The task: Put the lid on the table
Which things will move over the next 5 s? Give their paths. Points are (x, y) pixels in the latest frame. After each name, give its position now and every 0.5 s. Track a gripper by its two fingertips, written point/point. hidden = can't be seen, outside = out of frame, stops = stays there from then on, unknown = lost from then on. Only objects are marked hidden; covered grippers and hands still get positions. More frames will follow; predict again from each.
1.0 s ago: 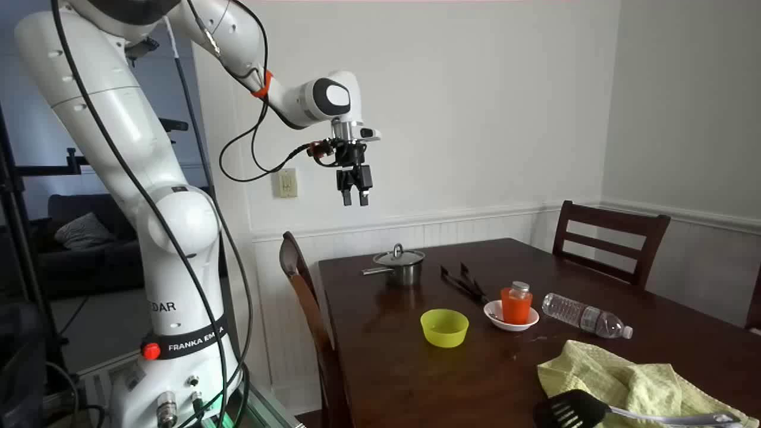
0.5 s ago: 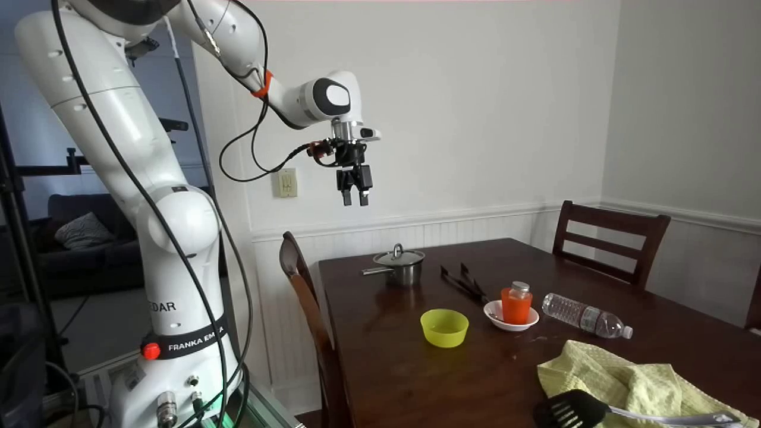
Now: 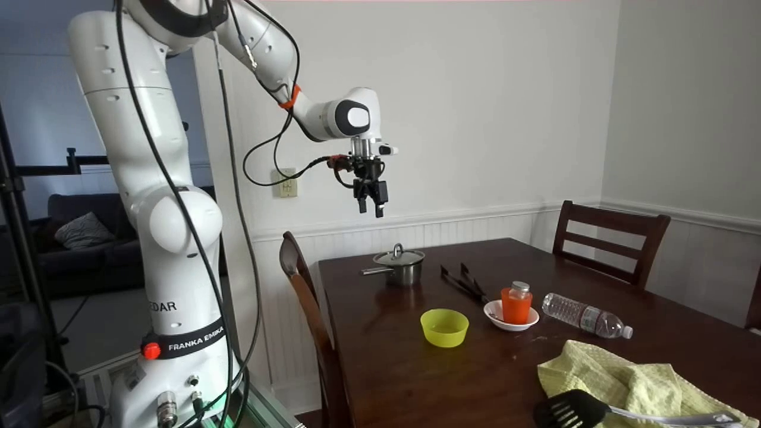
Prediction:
glass pot lid with metal handle: (398, 257) (398, 257) (398, 257) (398, 257) (398, 257) (398, 257) (398, 257) (405, 251) (413, 244) (439, 244) (451, 251)
gripper: (379, 217)/(364, 213) (412, 232)/(394, 229) (405, 238)/(386, 235) (406, 237)/(386, 235) (405, 237)/(386, 235) (406, 243)/(386, 241) (404, 250)/(394, 249) (402, 247)/(398, 246) (412, 235)/(409, 235) (445, 234)/(442, 234) (454, 237)/(451, 236)

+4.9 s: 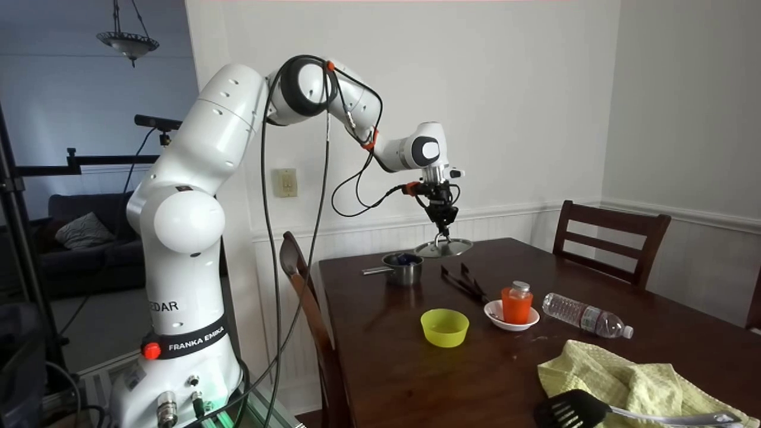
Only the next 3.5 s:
glass pot lid with metal handle: (442, 247) (475, 260) (483, 265) (506, 270) (511, 273) (516, 278) (511, 287) (505, 291)
gripper: (446, 235)/(443, 235) (479, 247)/(477, 246) (484, 253)/(482, 252) (508, 260)/(507, 258) (510, 270)/(510, 267) (518, 268)/(519, 265) (513, 277)/(514, 275) (504, 282)/(506, 275)

